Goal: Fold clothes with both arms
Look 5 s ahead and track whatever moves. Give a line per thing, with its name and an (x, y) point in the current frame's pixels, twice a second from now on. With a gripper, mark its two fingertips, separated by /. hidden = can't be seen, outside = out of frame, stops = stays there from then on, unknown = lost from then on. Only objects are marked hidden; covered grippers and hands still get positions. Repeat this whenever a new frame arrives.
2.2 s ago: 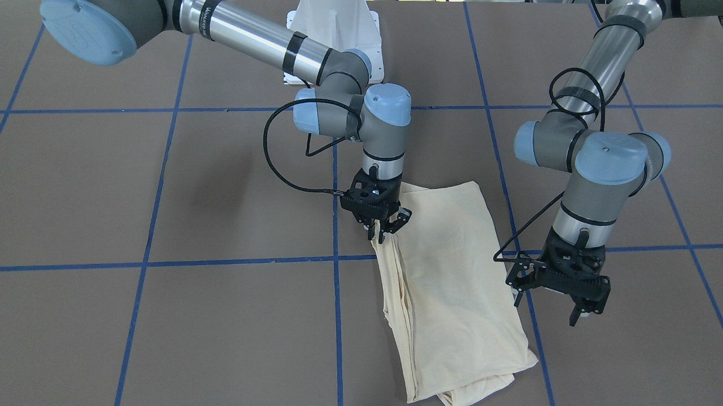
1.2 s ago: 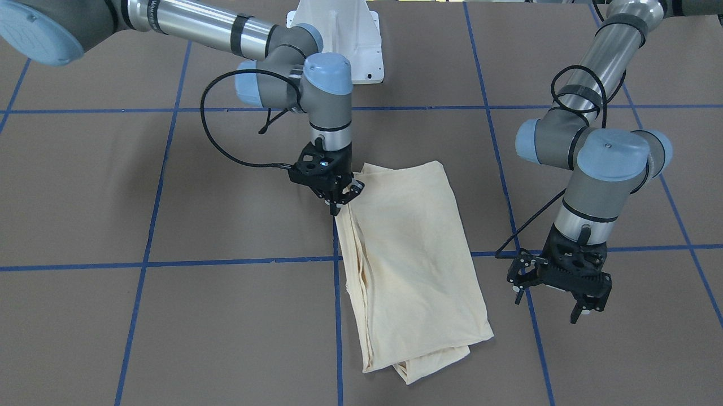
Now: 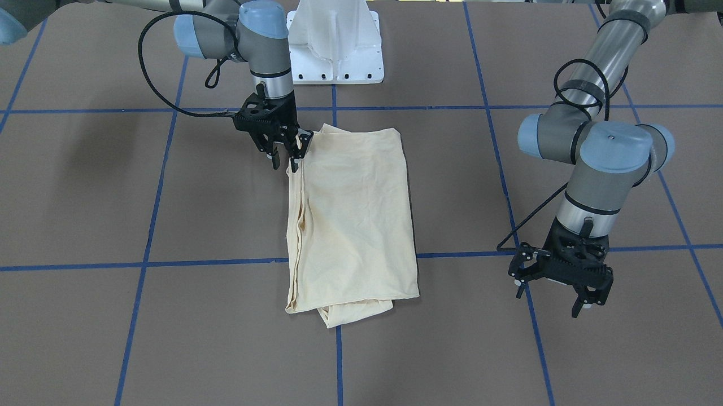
robot's left gripper: (570, 314)/(520, 296) (569, 314)/(519, 296) (570, 312)/(521, 294) (569, 311)/(519, 293) (547, 287)/(500, 270) (473, 185)/(436, 170) (425, 139)/(393, 131) (403, 135)/(387, 133) stops
robot's right gripper: (303, 174)/(275, 168) (312, 185)/(280, 179) (297, 185)/(268, 180) (250, 177)/(221, 173) (264, 163)/(227, 161) (269, 142)/(229, 142) (252, 138)/(214, 141) stops

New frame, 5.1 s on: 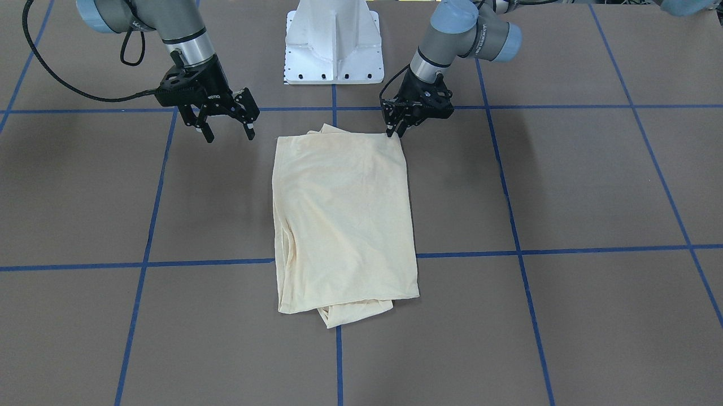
cream folded garment: (343, 223) (343, 223) (343, 223) (343, 223) (343, 223) (343, 223) (343, 223) (344, 220) (341, 204) (335, 178) (331, 165)
robot's left gripper: (399, 136)/(387, 136) (394, 136)/(393, 136) (393, 135)/(393, 135) (394, 135)/(393, 135) (394, 135)/(393, 135) (394, 136)/(393, 136) (394, 135)/(393, 135) (391, 130)/(390, 130) (378, 89)/(377, 89) (376, 52)/(374, 52) (374, 104)/(373, 104)
robot's right gripper: (251, 139)/(213, 142) (254, 141)/(217, 142) (295, 141)/(261, 133) (312, 140)/(286, 127) (318, 142)/(295, 129) (323, 141)/(303, 129) (317, 141)/(311, 137) (316, 137)/(315, 137) (303, 90)/(301, 90) (292, 60)/(291, 60) (293, 129)/(292, 128)

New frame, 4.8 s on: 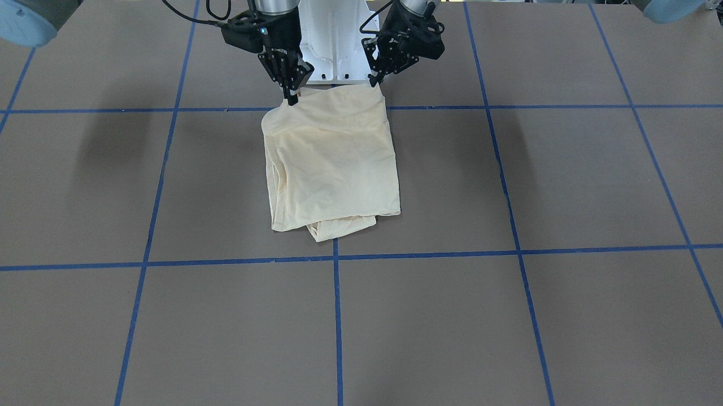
cream folded garment: (331, 160) (332, 174) (332, 187) stops
robot's left gripper: (374, 84)/(373, 84) (382, 143)/(381, 143) (393, 189)/(392, 188) (404, 208)/(398, 208) (437, 214)/(398, 204) (516, 216)/(470, 198) (680, 214)/(622, 194) outside/(712, 180) outside outside outside
robot's right gripper: (292, 102)/(291, 102) (297, 164)/(296, 163) (303, 192)/(301, 192) (308, 230)/(297, 225) (323, 234)/(287, 217) (250, 229)/(206, 216) (46, 203)/outside outside outside outside outside

